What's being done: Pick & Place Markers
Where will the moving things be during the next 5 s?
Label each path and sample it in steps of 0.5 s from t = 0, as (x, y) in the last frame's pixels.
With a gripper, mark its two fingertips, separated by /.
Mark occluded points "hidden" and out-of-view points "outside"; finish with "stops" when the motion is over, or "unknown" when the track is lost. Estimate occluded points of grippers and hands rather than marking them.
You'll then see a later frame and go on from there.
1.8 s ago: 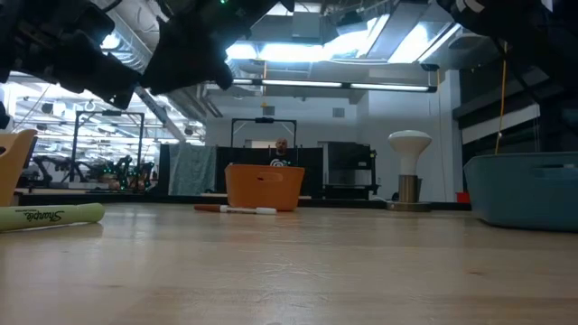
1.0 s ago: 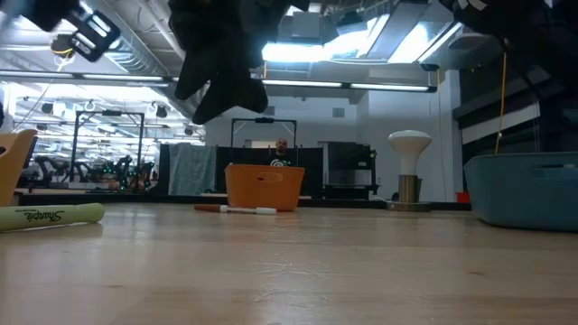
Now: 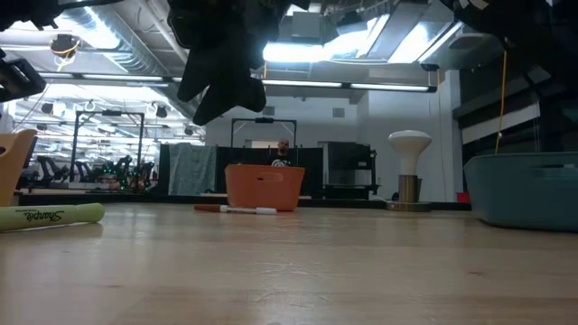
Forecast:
robot's left gripper: outside outside outside outside (50, 106)/(20, 91) (93, 63)/(71, 47) (112, 44)/(91, 27) (116, 42)/(97, 26) stops
robot's right gripper: (182, 99)/(196, 122) (183, 111)/(197, 128) (185, 127)/(199, 142) (190, 136)/(204, 145) (220, 177)/(232, 176) (229, 192)/(240, 190) (226, 196)/(236, 194) (234, 211)/(244, 206) (240, 209)/(241, 209) (227, 200)/(233, 197) (189, 162)/(194, 159)

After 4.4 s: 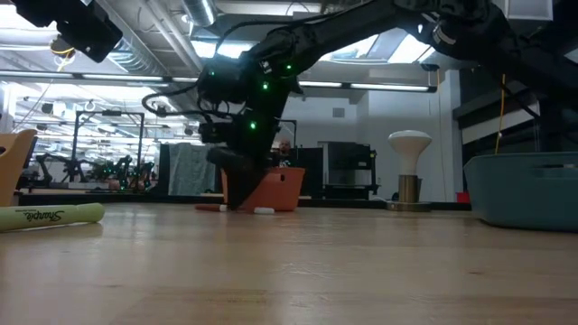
white marker with brown cap: (235, 209) (228, 210) (220, 211) (211, 212) (207, 213) (207, 213) (225, 211) (243, 208) (236, 191) (214, 166) (191, 141)
robot's left gripper: (117, 42)/(98, 27) (117, 43)/(98, 28) (117, 43)/(98, 28) (117, 43)/(98, 28) (117, 44)/(97, 31) (118, 45)/(100, 32) (119, 44)/(100, 31) (107, 1)/outside (94, 62)/(75, 46) (102, 97)/(84, 85) (121, 114)/(108, 108)
robot's right gripper: (234, 207)/(238, 205) (193, 159)/(201, 157) (190, 166)/(193, 163) (185, 180)/(194, 181) (192, 230)/(205, 224) (194, 238)/(203, 233) (197, 237)/(199, 236) (211, 219)/(213, 219) (244, 183)/(246, 184) (201, 148)/(204, 150) (175, 134)/(178, 137)

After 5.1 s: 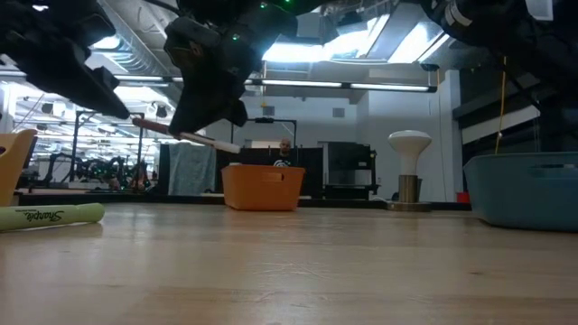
white marker with brown cap: (186, 135) (180, 131) (176, 128) (173, 126) (142, 121) (69, 109) (10, 99) hidden hidden hidden hidden
robot's left gripper: (129, 115)/(118, 110) (146, 121)/(136, 117) (151, 117)/(142, 113) (148, 116)/(146, 115) (137, 111)/(134, 110) (70, 91)/(64, 88) outside outside outside outside outside
robot's right gripper: (172, 132)/(174, 134) (160, 124)/(163, 127) (155, 120)/(158, 124) (154, 120)/(158, 123) (144, 107)/(150, 116) (165, 101)/(177, 130) (197, 116)/(208, 143) (199, 120)/(210, 146) (200, 137)/(212, 154) (197, 137)/(208, 153) (193, 135)/(204, 152)

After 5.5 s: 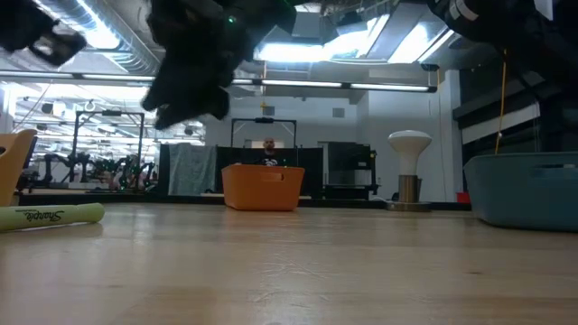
yellow-green Sharpie highlighter: (47, 217) (47, 217) (47, 217) (47, 217) (47, 217) (47, 217) (47, 217) (43, 217) (38, 216) (36, 216) (67, 217)
robot's left gripper: (3, 59)/outside (3, 1)/outside (59, 27)/(31, 13) (98, 43)/(78, 33) (134, 70)/(122, 64) (149, 84)/(142, 79) stops
robot's right gripper: (147, 109)/(159, 127) (86, 113)/(89, 119) (77, 112)/(83, 119) (74, 117)/(82, 124) (70, 128)/(79, 134) (79, 166)/(89, 165) (79, 175)/(91, 171) (73, 207)/(83, 197) (80, 240)/(84, 233) (76, 243)/(80, 241) (124, 224)/(125, 224)

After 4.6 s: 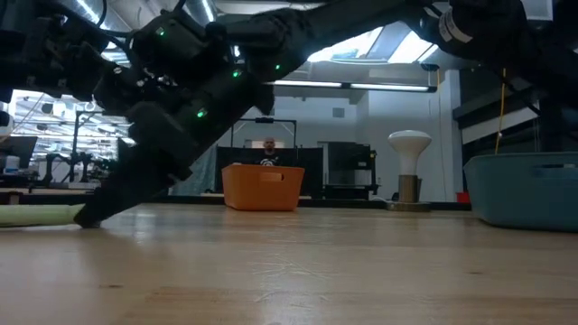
yellow-green Sharpie highlighter: (35, 216) (72, 209) (107, 168) (187, 116) (255, 85) (276, 88) (282, 94) (272, 115) (264, 142) (265, 152) hidden
robot's right gripper: (79, 240)/(82, 239) (137, 220)/(138, 220) (163, 165)/(164, 166) (227, 111)/(226, 113) (282, 91)/(282, 93) (288, 96)/(292, 100) (291, 100)/(296, 103) (287, 108)/(292, 110) (257, 136)/(265, 141) (261, 140)/(270, 145) (255, 138)/(268, 145)

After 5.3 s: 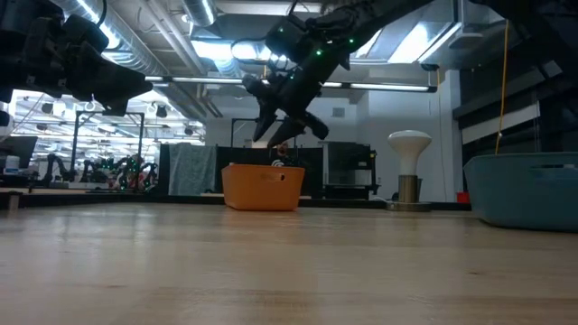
robot's right gripper: (255, 139)/(267, 145) (245, 145)/(251, 152) (283, 123)/(280, 134) (368, 82)/(356, 95) (369, 65)/(358, 80) (303, 80)/(303, 104) (423, 102)/(439, 138) outside outside outside outside

